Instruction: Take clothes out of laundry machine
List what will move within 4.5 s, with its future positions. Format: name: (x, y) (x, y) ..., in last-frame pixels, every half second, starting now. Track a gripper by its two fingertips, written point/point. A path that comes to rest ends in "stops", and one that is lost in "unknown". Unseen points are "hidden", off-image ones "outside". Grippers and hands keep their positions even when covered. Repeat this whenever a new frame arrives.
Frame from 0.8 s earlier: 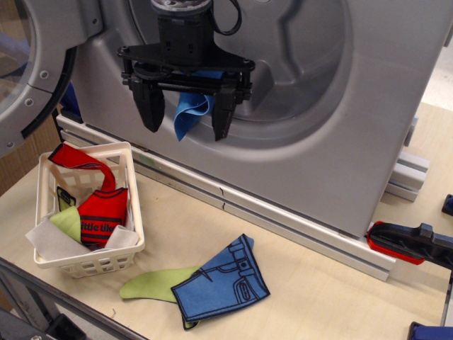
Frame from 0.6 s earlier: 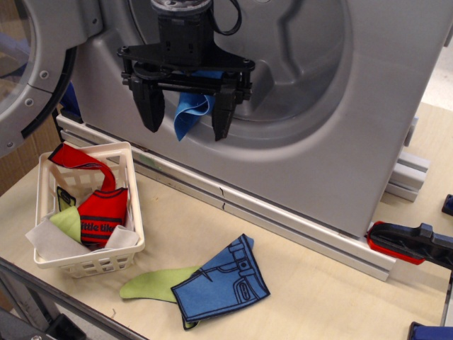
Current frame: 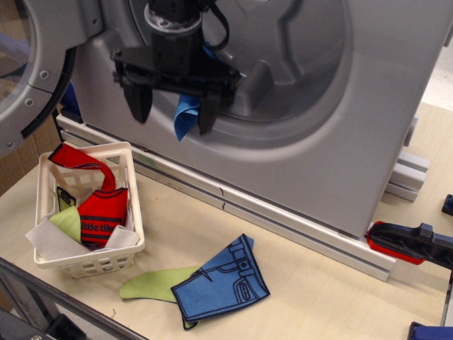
blue cloth: (200, 91) (200, 91) (201, 93) (202, 95) (194, 89) (165, 94) (84, 189) (82, 191) (80, 192) (81, 196)
black robot gripper: (142, 123)/(204, 134) (151, 95)/(209, 106) (161, 101)/(209, 110) (171, 107)/(208, 115) (175, 105)/(192, 109) (153, 113)/(162, 115) (75, 208)/(86, 207) (80, 209)/(91, 207) (85, 210)/(96, 207) (89, 214)/(101, 210)

